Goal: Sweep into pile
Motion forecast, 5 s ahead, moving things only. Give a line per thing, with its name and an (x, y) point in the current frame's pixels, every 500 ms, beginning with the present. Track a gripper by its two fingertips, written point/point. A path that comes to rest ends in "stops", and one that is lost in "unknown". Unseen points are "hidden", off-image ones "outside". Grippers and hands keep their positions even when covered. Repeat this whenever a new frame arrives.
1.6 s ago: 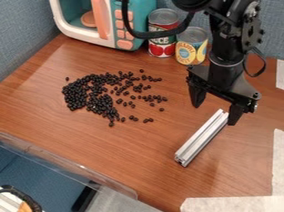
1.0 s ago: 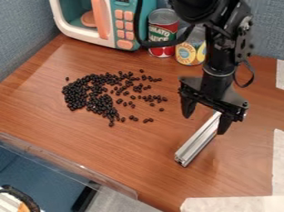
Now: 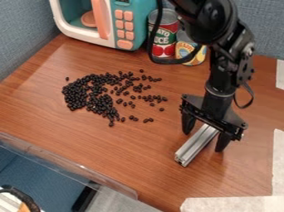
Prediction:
silver metal bar: (203, 138) (204, 139) (205, 139) (206, 124) (203, 113) (194, 103) (180, 94) (157, 88) (129, 83) (118, 83) (100, 89)
black beans: (104, 95) (104, 95) (104, 95) (104, 95) (104, 95) (104, 95) (104, 95) (101, 95) (96, 94) (93, 95) (85, 98)
black robot gripper: (186, 134)/(218, 152) (190, 137)/(215, 150) (195, 139)/(211, 149) (196, 126)/(212, 133) (193, 116)/(210, 122) (185, 106)/(201, 110) (171, 98)/(187, 102) (149, 91)/(164, 95) (120, 86)/(136, 88) (110, 86)/(125, 88) (93, 92)/(108, 94)

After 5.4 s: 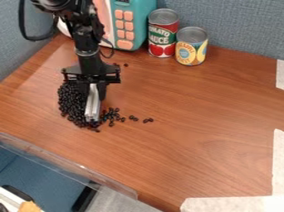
silver metal bar: (93, 95) (117, 95) (150, 107) (173, 117) (169, 117) (155, 115) (135, 110) (125, 105) (117, 102) (108, 98) (98, 99)
black robot gripper: (85, 99)/(102, 100) (109, 98)/(126, 100) (141, 110)/(158, 114) (164, 120)/(181, 125) (160, 119)/(177, 125) (147, 117)/(163, 122) (127, 111)/(142, 116) (117, 106)/(130, 113) (109, 103)/(121, 110) (100, 99)/(112, 106) (89, 100)/(103, 106)

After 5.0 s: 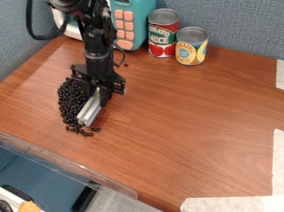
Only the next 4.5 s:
silver metal bar: (98, 99) (105, 109) (110, 118) (109, 123) (106, 120) (97, 107) (91, 96) (89, 95) (99, 103) (106, 110)
black beans: (76, 97) (76, 97) (76, 97) (76, 97) (76, 97) (75, 94) (72, 92) stops
black robot gripper: (89, 100)/(103, 106) (96, 109)/(110, 116) (101, 117)/(114, 125) (101, 122)/(112, 131) (101, 120)/(110, 129) (92, 107)/(100, 116) (86, 96)/(93, 104) (83, 95)/(91, 103) (91, 103)/(102, 111) (98, 110)/(111, 118)

